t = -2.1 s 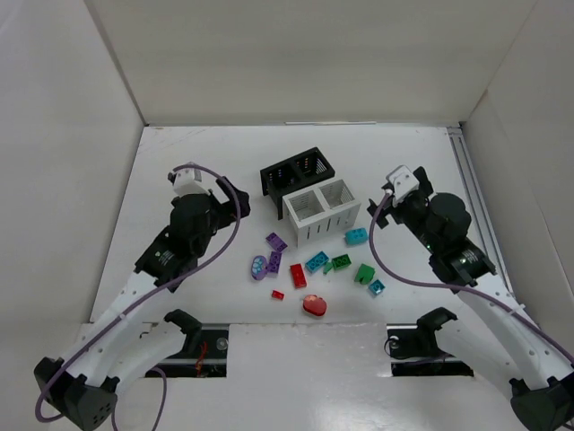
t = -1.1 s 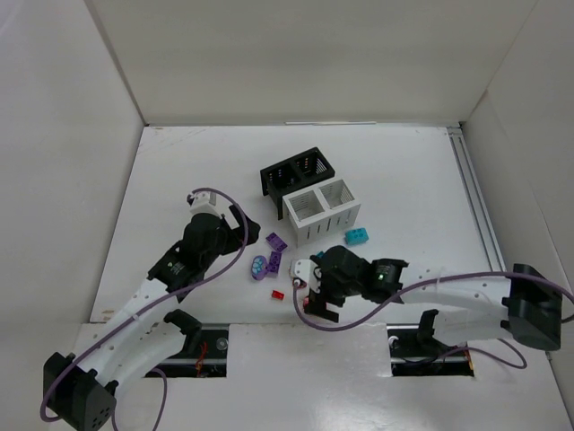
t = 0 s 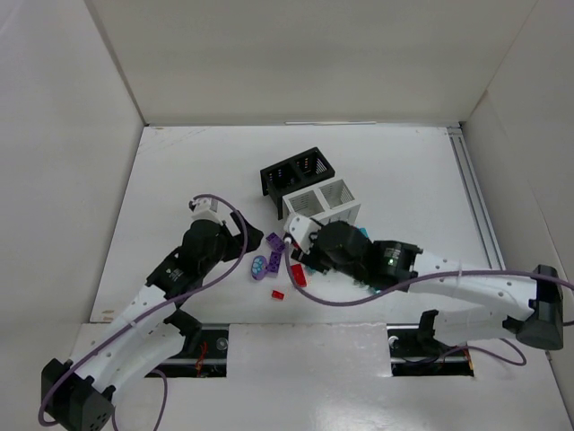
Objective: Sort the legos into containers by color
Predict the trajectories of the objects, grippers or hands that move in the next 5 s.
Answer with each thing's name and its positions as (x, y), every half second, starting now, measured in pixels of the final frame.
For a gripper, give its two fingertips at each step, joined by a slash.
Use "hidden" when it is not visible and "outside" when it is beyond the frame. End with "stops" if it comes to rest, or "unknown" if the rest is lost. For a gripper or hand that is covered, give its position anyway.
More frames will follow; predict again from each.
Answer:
red rounded lego: (300, 254) hidden hidden (306, 215) hidden hidden hidden hidden (306, 215) hidden hidden
red rectangular brick: (298, 276) (298, 276) (298, 276) hidden hidden hidden hidden hidden (306, 209) hidden hidden
robot's left gripper: (233, 241)/(261, 233) (246, 251)/(274, 245) (277, 272)/(309, 270) (280, 281)/(307, 278) (290, 275)/(299, 274) (304, 235)/(314, 234) (295, 202)/(313, 201) (254, 221)/(287, 213) (233, 246)/(264, 232) stops
robot's right gripper: (303, 249)/(311, 233) (305, 213)/(315, 195) (338, 211)/(362, 186) (371, 221)/(398, 201) (371, 228)/(397, 208) (376, 237)/(403, 217) (370, 247)/(395, 226) (314, 288)/(320, 256) (270, 302)/(271, 274) (272, 293)/(273, 285) (285, 247)/(287, 242)

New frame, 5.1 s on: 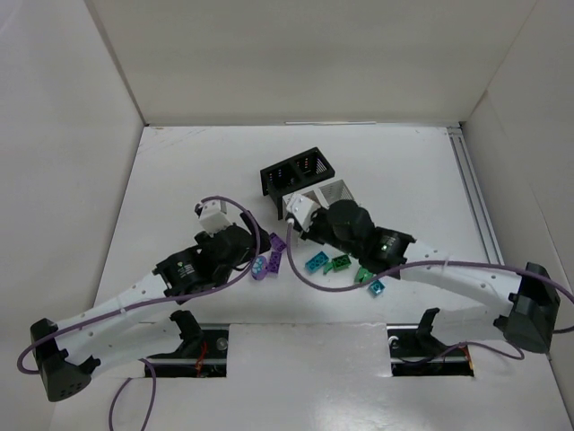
green rectangular brick: (341, 262) (341, 262) (341, 262) hidden hidden hidden hidden hidden hidden hidden (335, 204)
robot's left gripper: (235, 246)/(266, 233) (250, 252)/(283, 246) (299, 260)/(326, 273) (336, 263)/(352, 280) (333, 255)/(347, 271) (342, 256)/(356, 274) (350, 257)/(359, 269) (341, 215)/(354, 225) (332, 186)/(346, 193) (319, 183)/(349, 199) (269, 215)/(302, 220)
robot's right gripper: (299, 218)/(301, 213) (299, 212)/(309, 190) (364, 214)/(387, 194) (384, 231)/(410, 212) (384, 234)/(409, 214) (385, 234)/(410, 214) (387, 233)/(413, 214) (413, 231)/(447, 219) (405, 234)/(437, 220) (374, 249)/(398, 229) (328, 274)/(342, 250)

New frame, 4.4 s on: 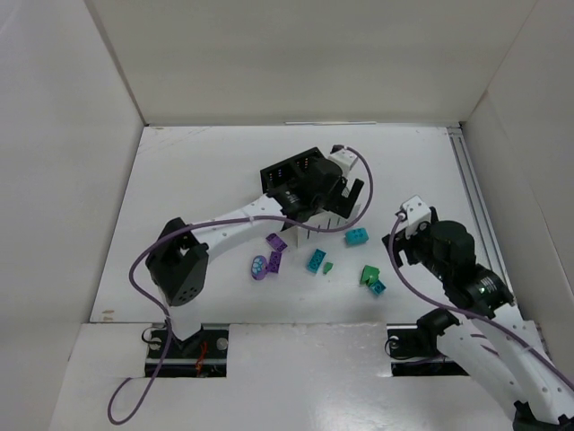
robot's left gripper: (322, 186)/(351, 202) (283, 200)/(316, 209) (258, 234)/(291, 235) (257, 236)/(290, 235) (255, 236)/(287, 236) (256, 241)/(288, 242) (294, 250)/(322, 264) (355, 260)/(383, 277) (358, 267)/(383, 281) (367, 270)/(378, 276) (333, 244)/(344, 254)
robot's right gripper: (385, 243)/(412, 225) (333, 275)/(347, 250) (324, 275)/(338, 254) (322, 271)/(329, 260) (324, 246)/(331, 236) (330, 197)/(342, 186) (359, 199)/(385, 181) (396, 225)/(427, 212) (419, 232)/(456, 226) (420, 234)/(456, 228) (379, 240)/(407, 220)

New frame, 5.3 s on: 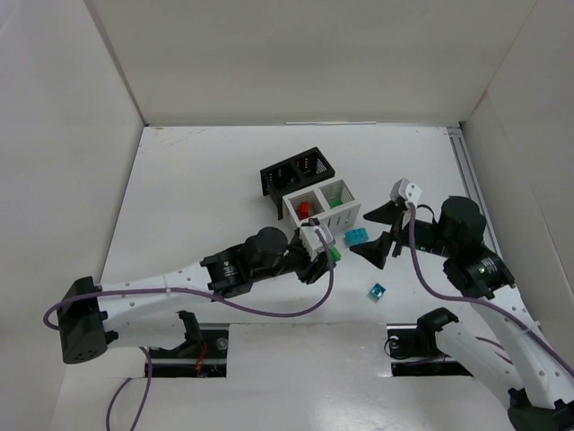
green square brick: (335, 254) hidden (333, 239) (334, 232) (336, 224) (336, 225) (336, 226) (334, 238) (330, 250) (331, 247) (347, 214)
green curved brick: (331, 258) hidden hidden hidden hidden (332, 230) (330, 232) (328, 242) (324, 252) (319, 247) (311, 236)
robot's left gripper: (328, 248)/(335, 262) (323, 238)/(331, 250) (326, 232)/(334, 245) (330, 225)/(339, 238) (331, 220)/(340, 233) (328, 214)/(345, 234) (308, 209)/(333, 241) (318, 231)/(330, 267) (324, 244)/(329, 262) (322, 245)/(325, 256) (313, 235)/(318, 245)
robot's right gripper: (350, 245)/(362, 217) (344, 248)/(356, 228) (341, 237)/(350, 224) (333, 234)/(340, 223) (334, 229)/(339, 222) (335, 227)/(339, 221) (336, 229)/(339, 221) (338, 243)/(336, 229) (331, 258)/(327, 245) (334, 252)/(332, 238) (351, 222)/(354, 210)

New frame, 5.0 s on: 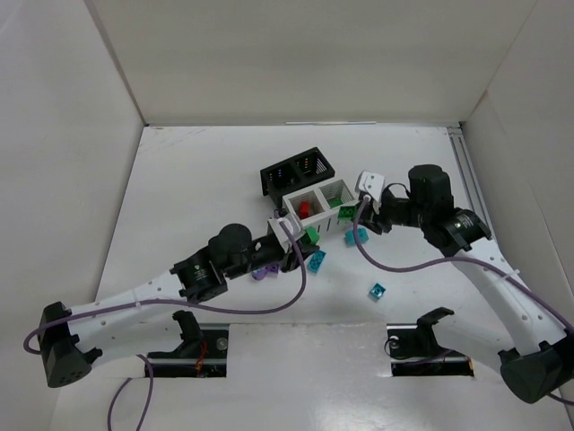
green square brick: (347, 213) (341, 193) (337, 199) hidden hidden hidden (336, 200) stops
green curved brick: (311, 235) hidden (318, 201) hidden hidden hidden (337, 199) stops
teal rounded brick: (356, 236) (356, 236) (356, 236) (356, 236) (356, 236) (356, 236) (356, 236) (356, 235) (354, 229) (349, 214) (336, 183)
robot's left gripper: (312, 234)/(318, 244) (307, 218)/(316, 223) (309, 211)/(317, 215) (336, 191)/(344, 194) (326, 192)/(349, 200) (302, 189)/(332, 203) (274, 207)/(304, 218) (270, 212)/(302, 221) (269, 215)/(300, 225) (285, 223)/(310, 241) (262, 237)/(291, 244)
robot's right gripper: (351, 218)/(355, 206) (344, 193)/(350, 184) (345, 189)/(361, 168) (396, 191)/(425, 171) (398, 214)/(426, 194) (368, 242)/(386, 221) (354, 244)/(368, 224) (351, 239)/(358, 228) (353, 238)/(357, 228) (350, 229)/(352, 216) (335, 188)/(338, 176)

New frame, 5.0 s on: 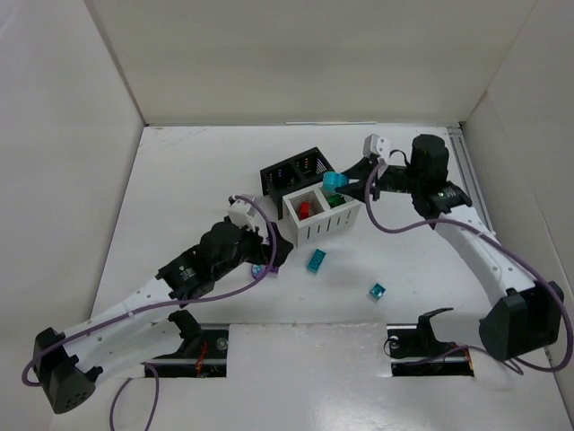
teal rounded brick: (335, 181) (318, 152) (310, 170) (309, 175) (309, 175) (309, 175) (309, 175) (309, 175) (309, 175) hidden (309, 175)
teal long brick: (316, 260) (316, 260) (316, 260) (316, 260) hidden hidden hidden hidden hidden hidden (309, 174)
robot's left gripper: (262, 237)/(291, 244) (254, 241)/(284, 241) (256, 243)/(286, 243) (283, 272)/(313, 283) (298, 266)/(326, 274) (315, 264)/(323, 267) (322, 204)/(332, 207) (309, 150)/(317, 151) (306, 157)/(324, 160) (286, 164)/(317, 169) (269, 213)/(299, 214)
robot's right gripper: (335, 188)/(338, 176) (318, 158)/(323, 149) (311, 172)/(322, 154) (349, 182)/(368, 159) (379, 199)/(402, 178) (384, 205)/(408, 185) (397, 218)/(423, 200) (394, 229)/(419, 212) (387, 245)/(411, 228) (378, 263)/(402, 246) (363, 298)/(384, 283)

